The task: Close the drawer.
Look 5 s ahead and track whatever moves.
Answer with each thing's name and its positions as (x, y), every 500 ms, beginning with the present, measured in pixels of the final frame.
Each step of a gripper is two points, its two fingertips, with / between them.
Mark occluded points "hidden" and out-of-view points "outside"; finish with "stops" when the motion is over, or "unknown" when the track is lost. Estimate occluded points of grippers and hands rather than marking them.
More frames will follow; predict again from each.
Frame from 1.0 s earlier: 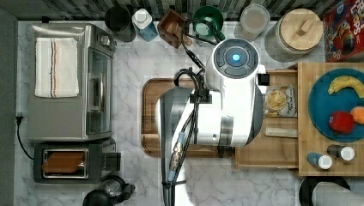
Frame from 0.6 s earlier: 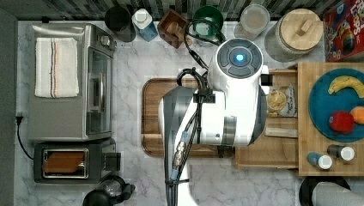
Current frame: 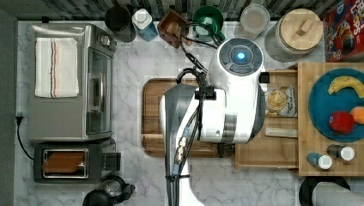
wooden drawer with black handle: (266, 118) (266, 118) (266, 118) (266, 118) (266, 118) (266, 118) (268, 118) (274, 118) (287, 118) (302, 118) (316, 118)
pale wooden block: (283, 133) (283, 133) (283, 133) (283, 133) (283, 133) (283, 133) (284, 133) (290, 133) hidden hidden hidden
gripper: (222, 102)/(209, 92) (219, 108)/(194, 95) (201, 109)/(179, 103) (185, 107)/(179, 106) (194, 111)/(189, 112) (205, 114)/(201, 114) (216, 119)/(211, 120) (225, 120)/(221, 121) (238, 115)/(234, 116) (258, 108)/(253, 108) (277, 108)/(273, 109)

